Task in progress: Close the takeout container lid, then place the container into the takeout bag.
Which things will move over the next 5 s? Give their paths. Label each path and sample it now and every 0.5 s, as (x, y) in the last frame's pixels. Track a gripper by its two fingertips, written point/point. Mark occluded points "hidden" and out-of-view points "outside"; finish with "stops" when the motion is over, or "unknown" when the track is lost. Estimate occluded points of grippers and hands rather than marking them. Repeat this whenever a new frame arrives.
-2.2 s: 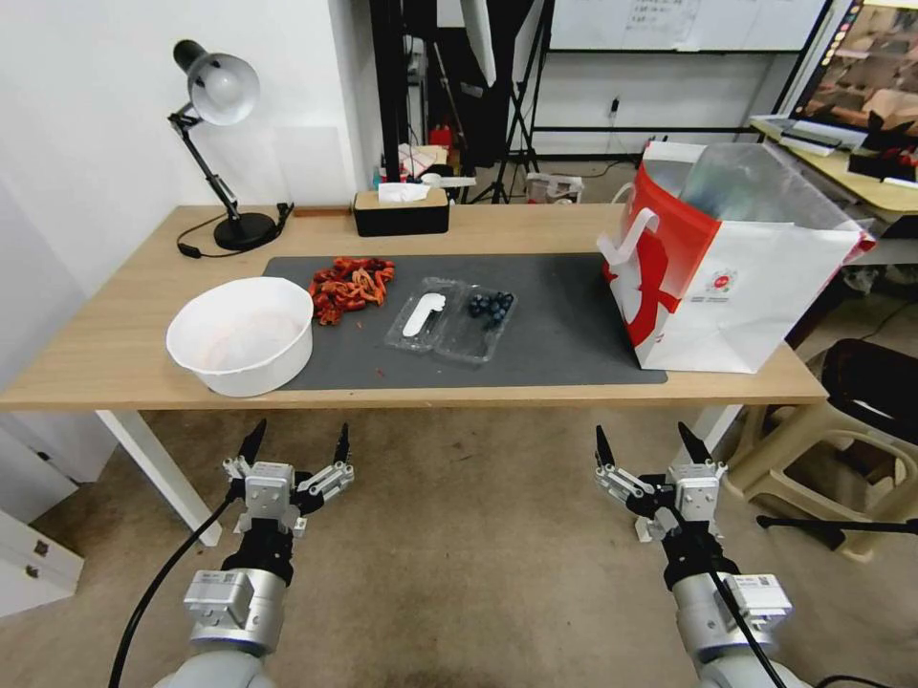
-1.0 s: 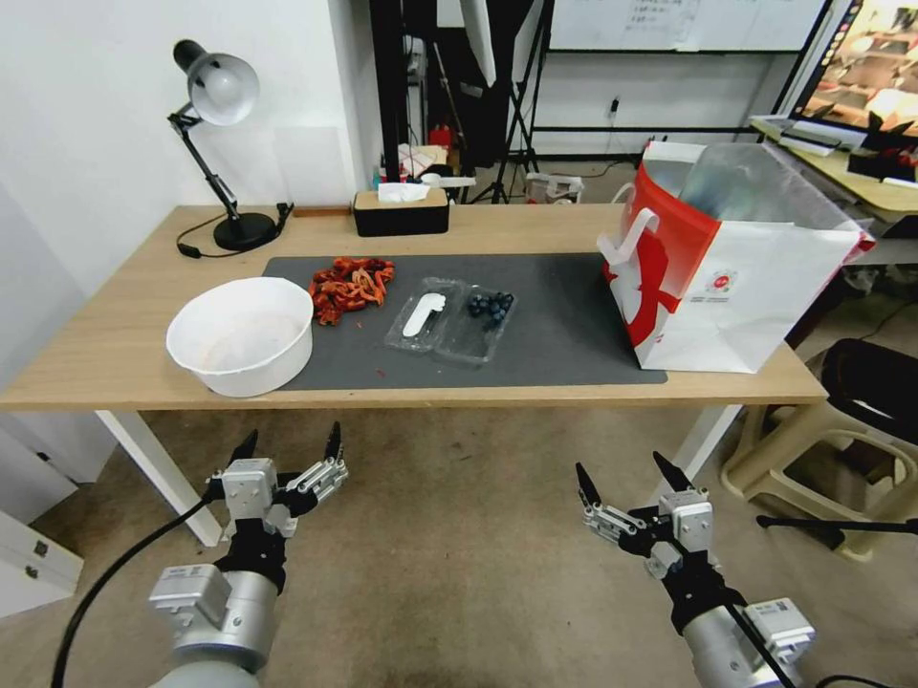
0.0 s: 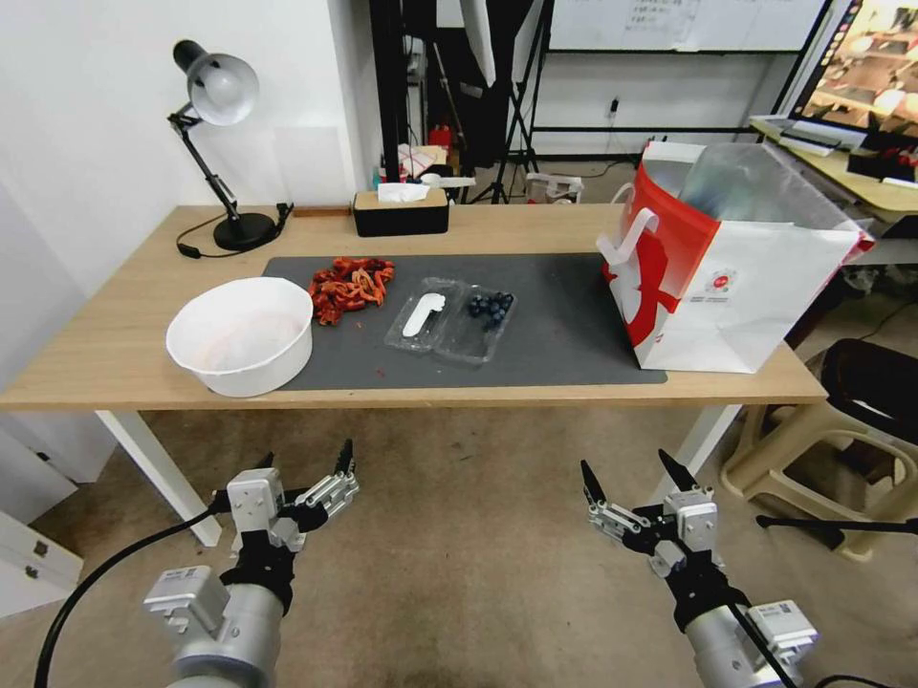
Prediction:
clear plastic blueberry container: (450, 320) (450, 320) (450, 320) (450, 320) (450, 320) (450, 320) (450, 320) (451, 320) (453, 322) (457, 325) (466, 330)
robot's left gripper: (275, 455)/(350, 442) (285, 461)/(358, 450) (282, 461)/(355, 449) (279, 465)/(352, 452) (277, 469)/(349, 456) stops
robot's right gripper: (659, 452)/(584, 462) (661, 445)/(586, 454) (637, 377)/(569, 388) (574, 338)/(513, 347) (543, 318)/(484, 327) (538, 324)/(481, 334) (537, 328)/(480, 337) (538, 335)/(482, 343) (547, 339)/(491, 346) (566, 339)/(509, 345) (578, 338)/(521, 343)

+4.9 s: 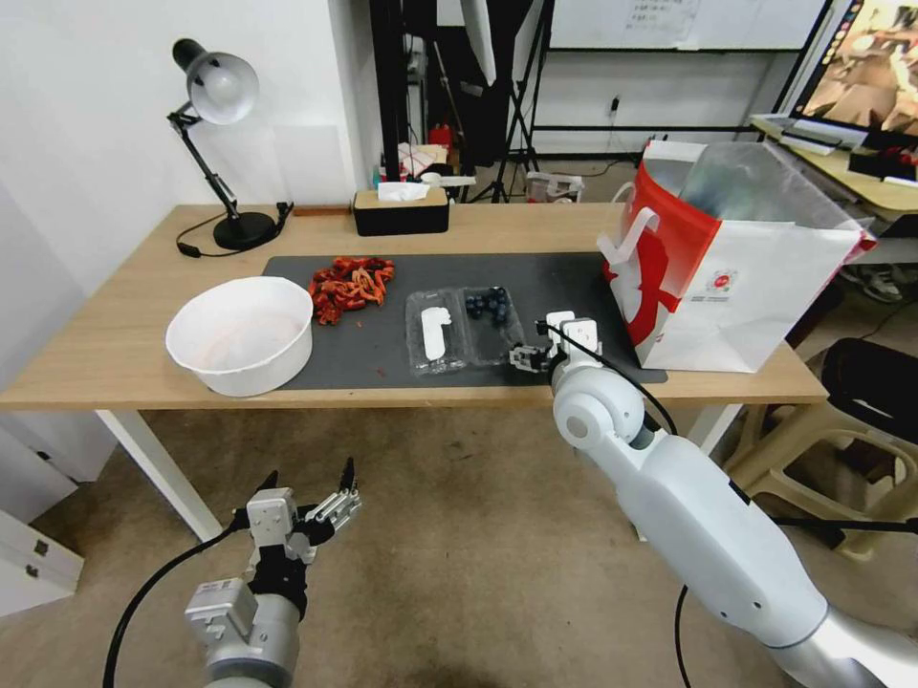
robot's left gripper: (280, 473)/(352, 460) (279, 473)/(350, 459) (280, 470)/(351, 456) (288, 472)/(359, 458) (316, 469)/(382, 455) (365, 444)/(408, 410) (416, 390)/(444, 347) (465, 373)/(498, 331) (475, 373)/(509, 332) (463, 375)/(496, 336) (461, 375)/(493, 335)
robot's right gripper: (577, 337)/(519, 342) (573, 331)/(516, 335) (598, 308)/(537, 317) (657, 366)/(588, 374) (663, 424)/(592, 430) (640, 421)/(570, 432) (640, 430)/(570, 440) (651, 436)/(578, 445) stops

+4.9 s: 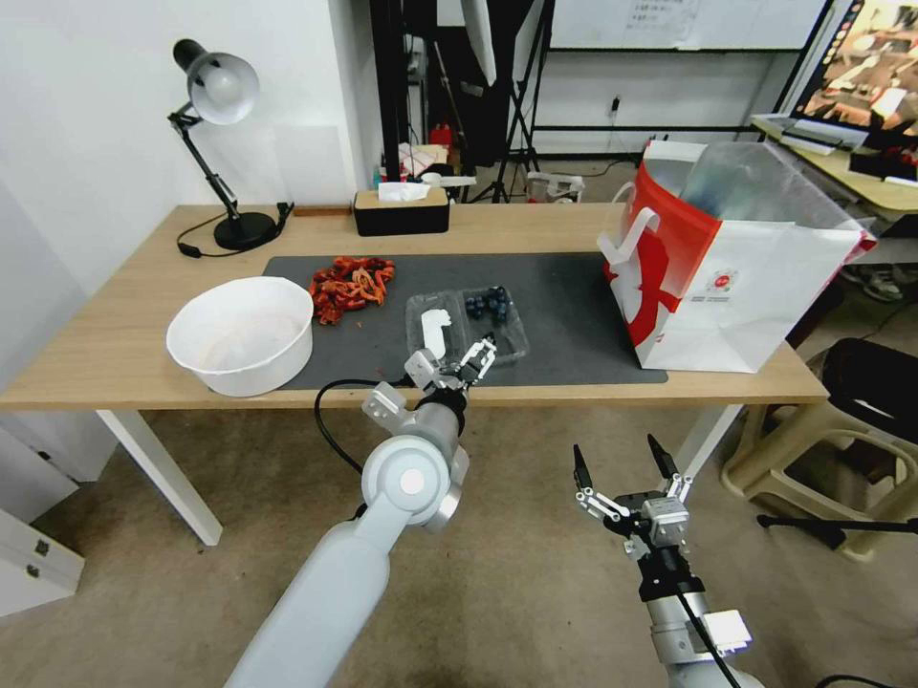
clear plastic blueberry container: (466, 330) (466, 330) (466, 324) (471, 319) (483, 321) (493, 320) (498, 319) stops
robot's left gripper: (461, 375)/(494, 335) (456, 371)/(487, 330) (454, 351)/(483, 310) (456, 333)/(493, 302) (456, 319)/(497, 291) (473, 314)/(517, 289) (507, 305)/(552, 278) (531, 320)/(567, 295) (528, 325)/(540, 318) (523, 324)/(523, 324) (520, 325)/(521, 325)
robot's right gripper: (648, 437)/(577, 447) (647, 442)/(576, 453) (643, 445)/(572, 456) (642, 446)/(571, 457) (643, 446)/(572, 456) (648, 445)/(577, 455) (652, 443)/(580, 451) (653, 437)/(581, 445) (653, 407)/(585, 411) (660, 350)/(608, 337) (606, 308)/(571, 282)

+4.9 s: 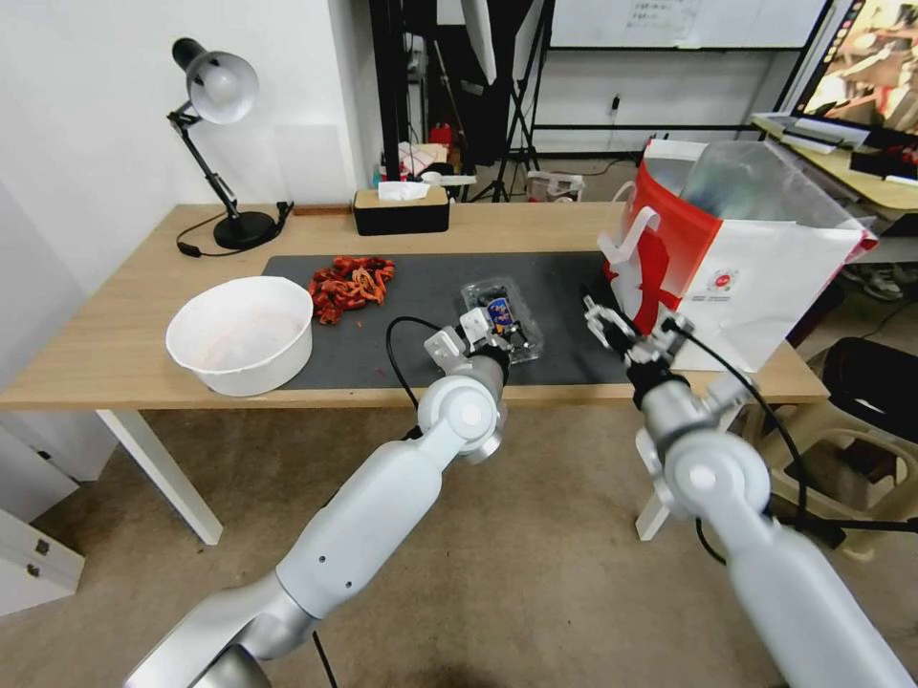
robot's left gripper: (520, 324)/(520, 324) (520, 325)/(520, 325) (517, 325)/(518, 325) (519, 325)/(519, 324) (522, 326)/(522, 326) (523, 329)/(523, 328) (522, 328)/(522, 328) (516, 327)/(516, 327) (487, 325)/(487, 325) (453, 336)/(453, 335) (391, 378)/(413, 370)
robot's right gripper: (621, 313)/(586, 288) (569, 310)/(530, 287) (543, 311)/(500, 293) (534, 314)/(493, 294) (528, 320)/(487, 300) (524, 323)/(485, 302) (515, 324)/(494, 312) (506, 319)/(505, 319) (509, 318)/(509, 318) (508, 316)/(508, 316) (501, 311)/(500, 310)

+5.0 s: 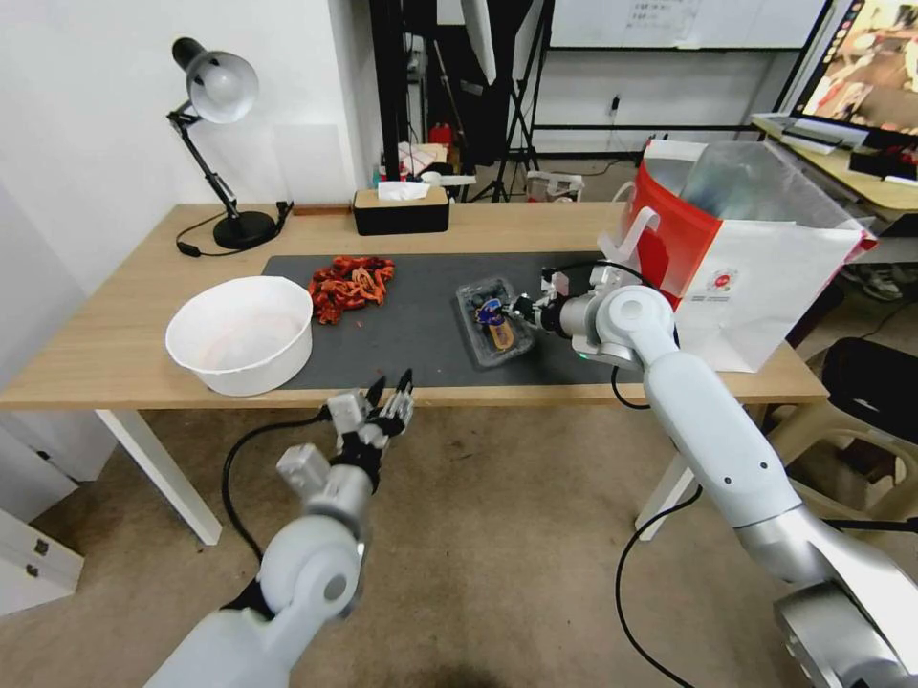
clear plastic blueberry container: (493, 321) (536, 251) (579, 182) (622, 112) hidden hidden hidden hidden hidden hidden hidden
robot's left gripper: (391, 378)/(413, 370) (327, 413)/(387, 407) (318, 430)/(380, 423) (317, 437)/(378, 428) (319, 440)/(379, 430) (318, 444)/(377, 433) (316, 441)/(375, 429) (310, 439)/(371, 428) (300, 443)/(362, 431) stops
robot's right gripper: (501, 311)/(500, 310) (498, 305)/(498, 305) (520, 227)/(520, 227) (643, 92)/(643, 92) (758, 94)/(758, 94) (754, 138)/(726, 127) (749, 128)/(687, 110) (700, 160)/(627, 179) (697, 295)/(628, 307) (699, 394)/(633, 396) (686, 412)/(622, 411)

